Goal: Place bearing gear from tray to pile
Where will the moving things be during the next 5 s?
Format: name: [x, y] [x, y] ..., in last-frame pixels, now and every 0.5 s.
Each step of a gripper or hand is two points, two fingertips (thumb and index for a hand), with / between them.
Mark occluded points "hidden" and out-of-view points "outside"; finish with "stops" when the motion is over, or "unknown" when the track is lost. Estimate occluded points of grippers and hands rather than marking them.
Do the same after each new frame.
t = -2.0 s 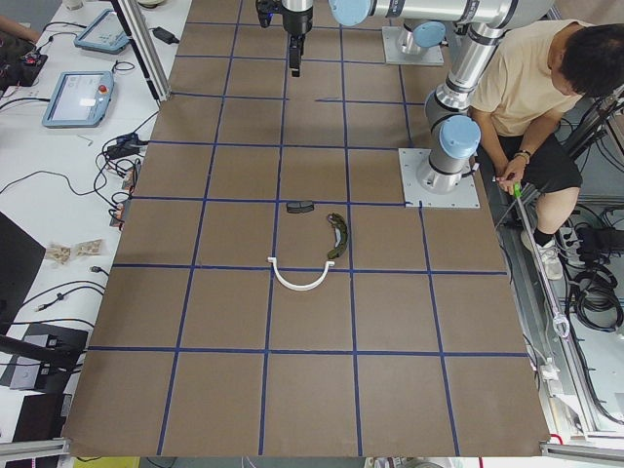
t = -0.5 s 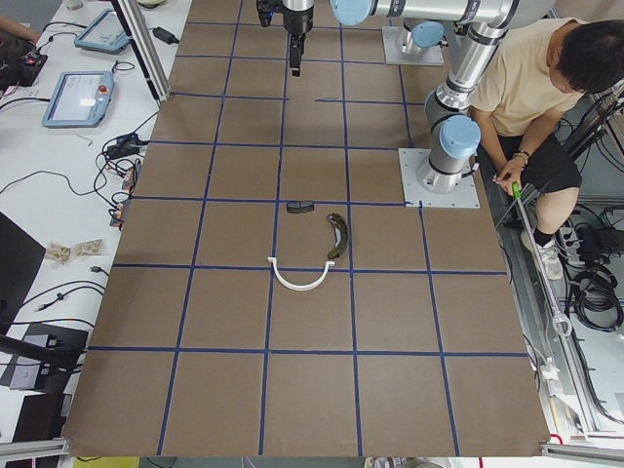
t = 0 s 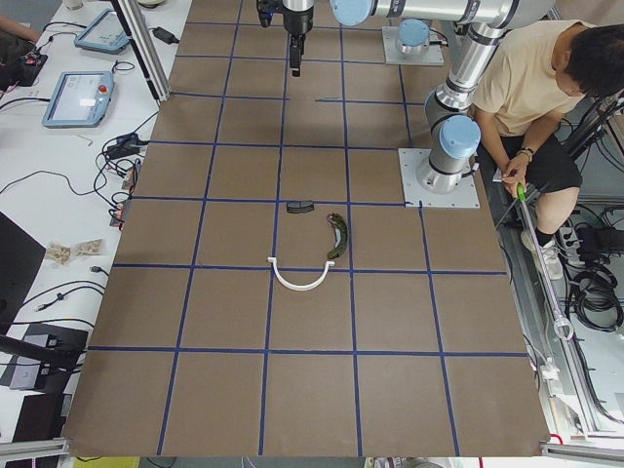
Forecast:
reacher stick with green handle: [542, 261] [542, 262] [543, 262] [543, 262] [542, 262] [541, 262] [544, 263] [549, 264] [549, 272] [550, 281] [544, 270]
hand on the left: [518, 186]/[515, 196] [521, 187]/[517, 197] [523, 188]/[518, 198] [525, 188]/[519, 199] [524, 188]/[518, 199] [522, 188]/[516, 199] [528, 190]/[521, 200] [535, 192]/[528, 202] [535, 199]/[527, 209] [533, 207]/[525, 216] [525, 196]/[518, 206]
hand on the right: [504, 175]/[509, 183] [518, 150]/[521, 159] [532, 124]/[533, 134] [543, 105]/[542, 116] [544, 105]/[544, 115] [546, 105]/[545, 114] [543, 105]/[541, 115] stops
robot's right gripper: outside outside outside outside outside outside outside outside outside outside [300, 34]/[304, 32]

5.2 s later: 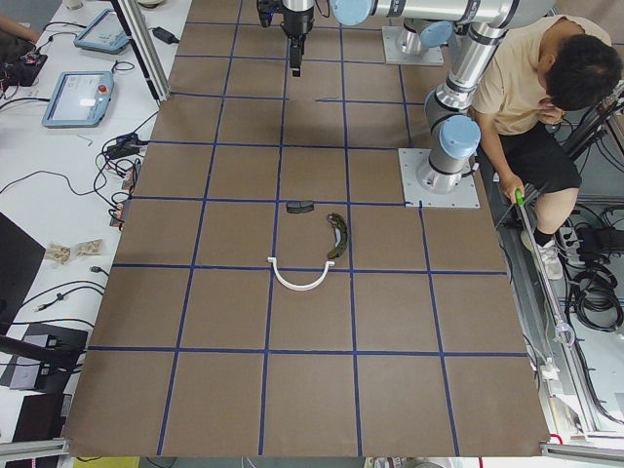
reacher stick with green handle: [541, 265] [540, 263] [539, 260] [548, 221] [559, 174] hidden hidden hidden hidden [620, 141] [619, 139]
hand on the left: [522, 192]/[515, 202] [520, 187]/[513, 196] [519, 181]/[512, 191] [510, 167]/[503, 177] [500, 151]/[492, 161] outside outside outside outside [620, 144]/[616, 154] [619, 141]/[615, 151]
hand on the right: [542, 107]/[540, 116] [535, 131]/[533, 140] [527, 155]/[526, 164] [523, 147]/[520, 155] [520, 131]/[513, 138] outside outside outside outside outside outside
robot's left gripper: [297, 77]/[300, 56] [297, 77]/[300, 57] [297, 77]/[301, 57] [296, 81]/[299, 60] [288, 81]/[288, 62] [287, 87]/[286, 70] [288, 105]/[286, 89] [285, 112]/[282, 96] [285, 117]/[282, 102] [284, 115]/[283, 110] [277, 115]/[276, 111]
robot's right gripper: [293, 50]/[298, 48] [287, 84]/[292, 82] [281, 90]/[295, 87] [276, 46]/[293, 38] outside outside outside outside outside outside outside

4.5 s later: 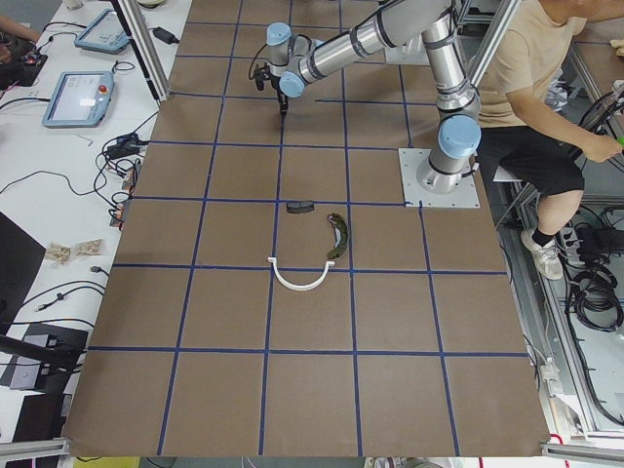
small black bearing gear: [283, 111] [276, 115] [270, 150] [271, 187] [278, 209] [284, 231] stops
robot's left gripper: [284, 115]/[283, 110] [277, 115]/[276, 111] [266, 148]/[267, 143] [276, 207]/[278, 201] [285, 232]/[287, 226] [273, 230]/[279, 212] [252, 186]/[259, 168] [255, 152]/[261, 132] [262, 140]/[269, 121] [276, 114]/[280, 96] [293, 97]/[294, 80]
robot's right gripper: outside outside outside outside outside [311, 33]/[316, 31] [303, 74]/[308, 73] [300, 91]/[306, 91] [286, 84]/[304, 85] [271, 58]/[289, 56] [278, 25]/[290, 16]

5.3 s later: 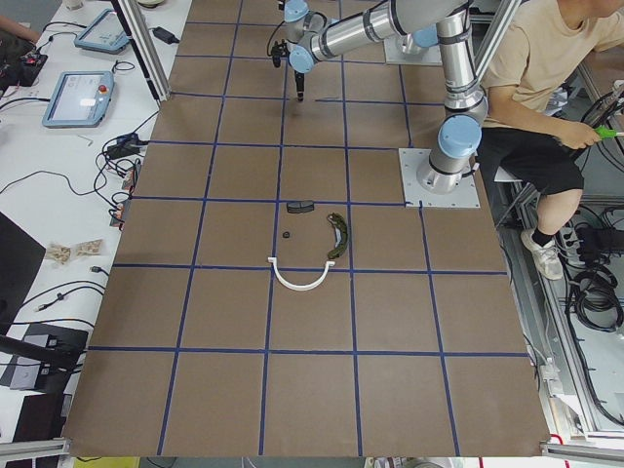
small black bearing gear: [301, 99] [301, 99] [300, 99] [299, 98] [287, 112] [282, 141] [283, 177] [284, 212] [285, 225] stops
reacher stick with green handle: [608, 133] hidden hidden hidden hidden hidden hidden [617, 121] [610, 122] hidden hidden
hand on the left: [599, 134]/[593, 143] [616, 125]/[613, 135] outside outside outside outside outside [610, 119]/[605, 131] [599, 118]/[594, 130] outside outside
robot's left gripper: [300, 96]/[299, 81] [304, 101]/[302, 88] [302, 102]/[301, 92] [300, 99]/[300, 95] [285, 117]/[285, 113] [277, 162]/[278, 157] [282, 211]/[284, 205] [285, 227]/[287, 221] [284, 229]/[286, 221] [272, 217]/[279, 195] [268, 145]/[275, 124]
robot's right gripper: [281, 12]/outside outside outside outside stops

